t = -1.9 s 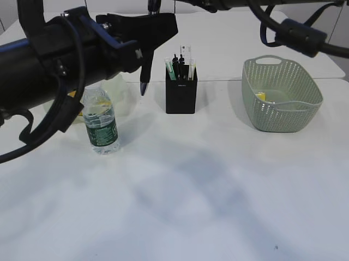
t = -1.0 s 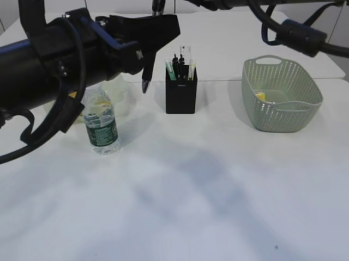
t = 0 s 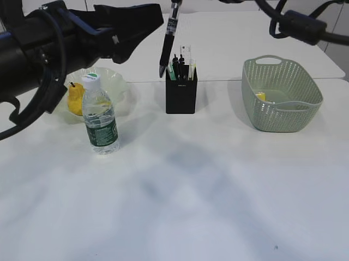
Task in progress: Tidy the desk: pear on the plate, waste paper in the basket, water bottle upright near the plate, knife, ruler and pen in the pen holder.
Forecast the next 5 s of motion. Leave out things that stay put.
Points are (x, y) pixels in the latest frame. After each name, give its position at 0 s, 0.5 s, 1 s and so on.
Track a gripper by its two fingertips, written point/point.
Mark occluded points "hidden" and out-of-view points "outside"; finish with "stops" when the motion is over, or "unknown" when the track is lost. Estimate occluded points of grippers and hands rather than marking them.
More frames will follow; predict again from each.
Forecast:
black pen: (170, 33) (174, 31) (176, 30) (180, 29) (189, 36) (187, 41) (187, 37) (193, 44) (186, 55) (183, 48) (182, 63)
robot's left gripper: (128, 16)/(154, 14) outside outside/(13, 44) outside outside outside stops
robot's right gripper: outside outside outside outside outside outside (182, 2)/(188, 2) (188, 13)/(193, 13) (181, 30)/(185, 29) (178, 13)/(183, 13) (177, 37)/(181, 36)

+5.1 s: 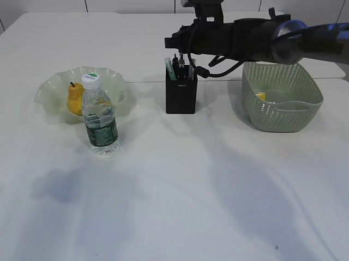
black pen: (182, 69) (181, 79) stops
robot's right gripper: (177, 39)/(181, 38) (171, 39)/(184, 39) (175, 12)/(189, 13) (157, 6)/(171, 9) (170, 44)/(184, 45) (227, 49)/(244, 48) (282, 55)/(302, 51) (330, 84)/outside outside outside outside

